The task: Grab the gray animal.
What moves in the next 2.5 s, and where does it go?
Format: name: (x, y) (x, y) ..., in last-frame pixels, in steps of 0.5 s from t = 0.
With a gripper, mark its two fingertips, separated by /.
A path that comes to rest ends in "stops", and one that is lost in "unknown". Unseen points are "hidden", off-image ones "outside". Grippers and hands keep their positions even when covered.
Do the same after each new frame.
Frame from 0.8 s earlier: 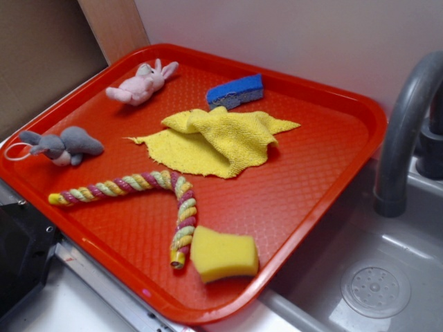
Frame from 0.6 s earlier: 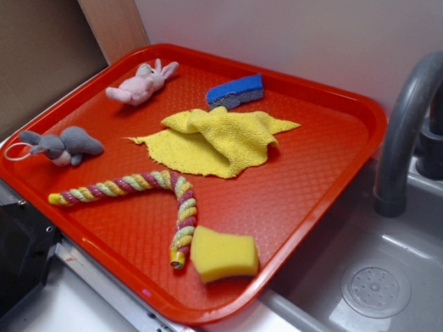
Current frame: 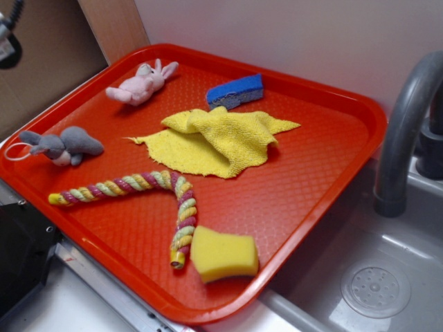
gray plush animal: (62, 146) (62, 146) (61, 147) (62, 148) (57, 145) (59, 90)
robot's right gripper: outside/(12, 46) (19, 60)/(46, 81) (50, 115)/(71, 140) (60, 141)/(78, 167) (54, 139)/(71, 159) (59, 74)/(82, 88)

